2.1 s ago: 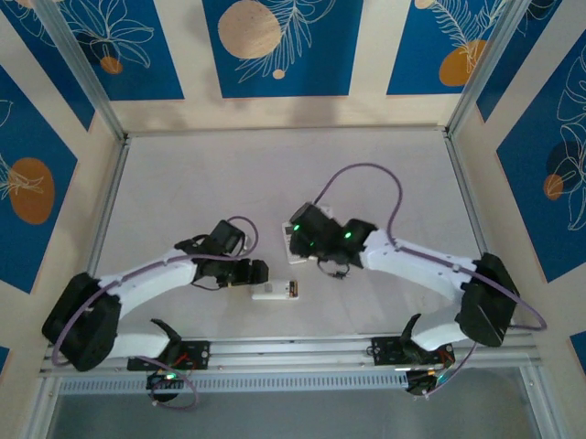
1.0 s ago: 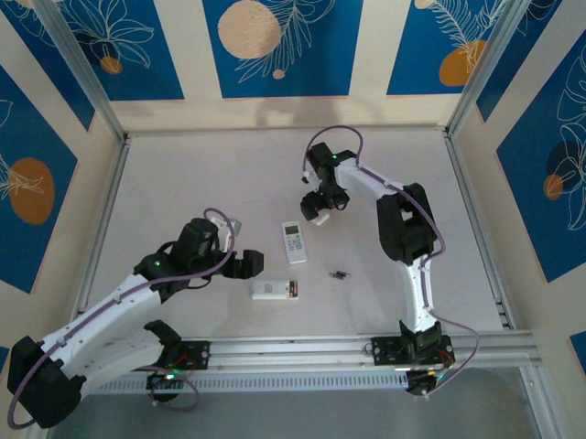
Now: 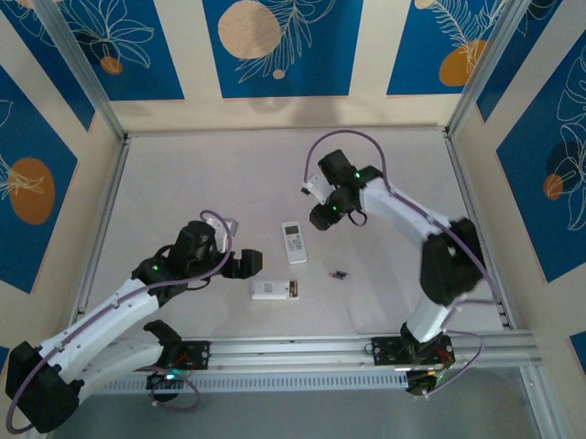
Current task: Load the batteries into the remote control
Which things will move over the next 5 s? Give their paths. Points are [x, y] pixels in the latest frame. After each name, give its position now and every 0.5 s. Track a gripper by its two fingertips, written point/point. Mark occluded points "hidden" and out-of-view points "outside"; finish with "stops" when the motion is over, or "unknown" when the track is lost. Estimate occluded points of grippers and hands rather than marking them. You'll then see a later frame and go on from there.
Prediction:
robot's left gripper: [234, 254]/[261, 258] [220, 249]/[248, 247] [206, 261]/[234, 251] [204, 264]/[232, 253] [203, 266]/[231, 255] [229, 273]/[249, 267] [240, 280]/[257, 275] [244, 282]/[259, 278] [253, 283]/[262, 280] [225, 263]/[248, 252] [221, 266]/[243, 254]
robot's right gripper: [317, 222]/[327, 212] [308, 292]/[309, 277] [296, 292]/[297, 277] [295, 295]/[296, 280] [292, 301]/[295, 278] [288, 278]/[306, 274] [292, 289]/[309, 289] [293, 289]/[305, 290] [288, 291]/[298, 292] [282, 295]/[300, 273] [286, 305]/[291, 279]

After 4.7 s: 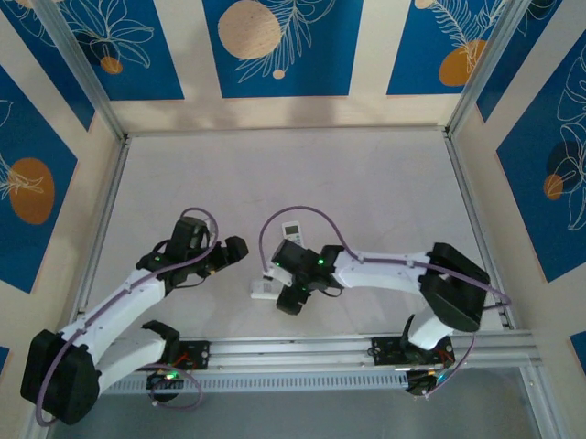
white remote control: [274, 290] [273, 290] [265, 276] [242, 260] [229, 249] [220, 234] [211, 218] [204, 206] [204, 206] [204, 206] hidden
white remote control: [294, 242] [294, 242] [294, 242] hidden hidden hidden hidden [293, 242] [290, 242] [286, 242] [273, 245]
robot's left gripper: [223, 261]/[245, 249] [220, 269]/[242, 257] [226, 265]/[246, 249] [242, 256]/[246, 252] [221, 231]/[226, 228] [199, 204]/[203, 205] [207, 197]/[223, 200] [220, 177]/[246, 173] [210, 225]/[238, 218] [219, 234]/[244, 222] [245, 235]/[259, 223]
robot's right gripper: [285, 302]/[296, 276] [283, 301]/[287, 281] [270, 283]/[281, 271] [242, 270]/[254, 264] [249, 252]/[270, 244] [290, 249]/[314, 246] [326, 253]/[351, 255] [316, 244]/[345, 247] [281, 251]/[309, 244] [291, 254]/[307, 251] [255, 254]/[268, 250]

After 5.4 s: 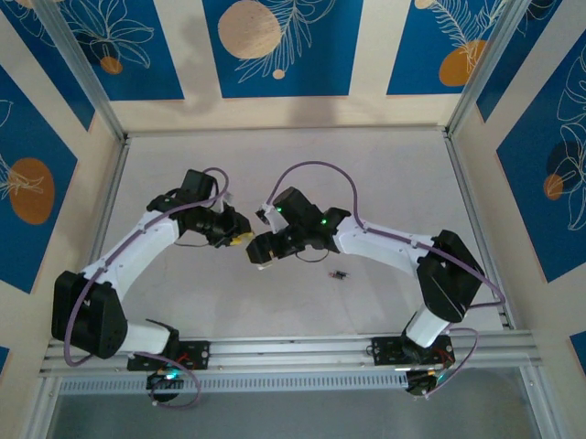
white remote control: [256, 249] [247, 248] [250, 244] [260, 219] [266, 182] [259, 177] [253, 171] [250, 171] [248, 173] [246, 175] [242, 178]
white battery cover: hidden hidden hidden hidden [277, 198] [272, 193] [267, 188] [263, 187] [262, 189] [262, 193] [275, 205]
robot's left gripper: [248, 237]/[252, 234] [233, 240]/[237, 235] [228, 238]/[234, 231] [211, 194]/[230, 174] [247, 165]/[243, 151] [254, 167]/[253, 163] [251, 165]/[252, 163] [248, 168]/[250, 166] [248, 171]/[250, 170] [248, 173]/[250, 172] [246, 169]/[247, 167]
robot's right gripper: [249, 257]/[265, 251] [243, 272]/[253, 250] [244, 252]/[248, 245] [277, 207]/[282, 205] [274, 189]/[275, 191] [259, 176]/[260, 178] [273, 181]/[277, 189] [264, 186]/[267, 192] [262, 187]/[268, 195] [262, 191]/[270, 201] [261, 188]/[263, 191]

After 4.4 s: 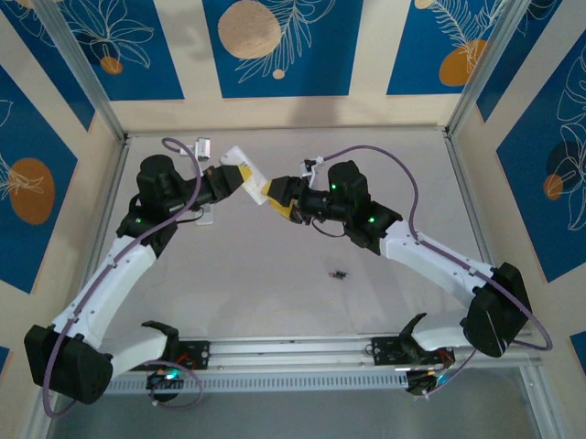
white remote control: [246, 175] [243, 177] [240, 180] [236, 182] [234, 204] [235, 206] [246, 208] [260, 245] [274, 282] stops
white battery cover: [260, 191] [272, 202] [284, 214] [297, 225] [296, 246] [292, 240] [290, 240] hidden hidden hidden [290, 240]
robot's left gripper: [248, 174]/[250, 172] [247, 171]/[249, 169] [240, 166]/[241, 164] [235, 181]/[237, 179] [233, 202]/[235, 200] [235, 203]/[237, 201] [245, 207]/[248, 205] [228, 205]/[246, 200] [192, 202]/[224, 204] [195, 204]/[226, 205] [199, 203]/[230, 204]
robot's right gripper: [263, 191]/[270, 201] [259, 188]/[263, 194] [275, 201]/[277, 204] [292, 219]/[294, 220] [293, 239]/[297, 241] [295, 214]/[316, 211] [245, 228]/[261, 204] [261, 223]/[269, 210] [285, 288]/[283, 272] [289, 291]/[286, 269] [327, 244]/[342, 241]

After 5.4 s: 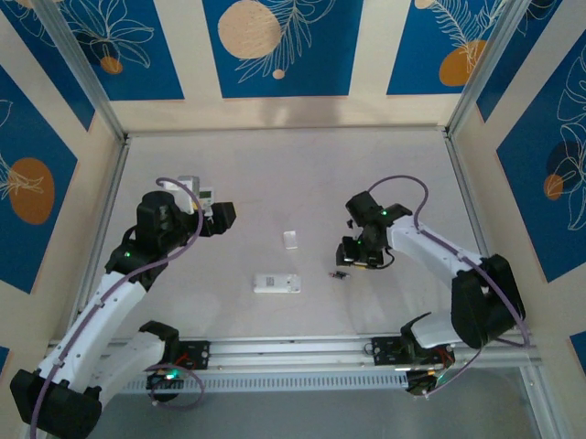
robot's left gripper: [202, 204]/[232, 205] [202, 205]/[232, 205] [202, 205]/[232, 205] [202, 207]/[232, 206] [203, 208]/[233, 207] [203, 209]/[233, 208] [204, 210]/[233, 209] [205, 211]/[234, 210] [202, 212]/[231, 212] [202, 213]/[231, 212] [209, 223]/[237, 222]
robot's right gripper: [342, 264]/[356, 265] [341, 275]/[353, 275] [337, 271]/[349, 270] [340, 269]/[356, 268] [342, 273]/[358, 272] [354, 271]/[370, 272] [350, 274]/[368, 277] [327, 265]/[343, 258] [327, 279]/[339, 268] [333, 278]/[336, 275] [306, 254]/[307, 254]

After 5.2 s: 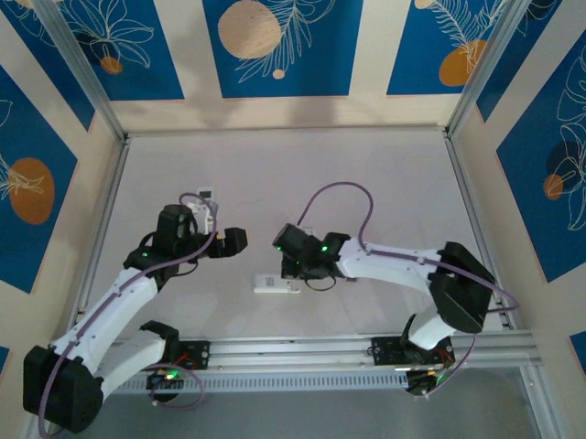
robot's left gripper: [222, 238]/[247, 237] [229, 245]/[253, 242] [229, 245]/[253, 242] [231, 253]/[255, 249] [247, 270]/[273, 270] [253, 282]/[273, 281] [249, 279]/[268, 276] [253, 292]/[271, 287] [259, 292]/[272, 288] stops
robot's right gripper: [292, 267]/[293, 267] [297, 273]/[299, 273] [298, 276]/[300, 276] [295, 280]/[299, 281] [297, 278]/[300, 278] [298, 266]/[301, 266] [298, 265]/[300, 265] [300, 267]/[303, 267] [301, 272]/[304, 272] [300, 274]/[309, 272] [300, 266]/[306, 265]

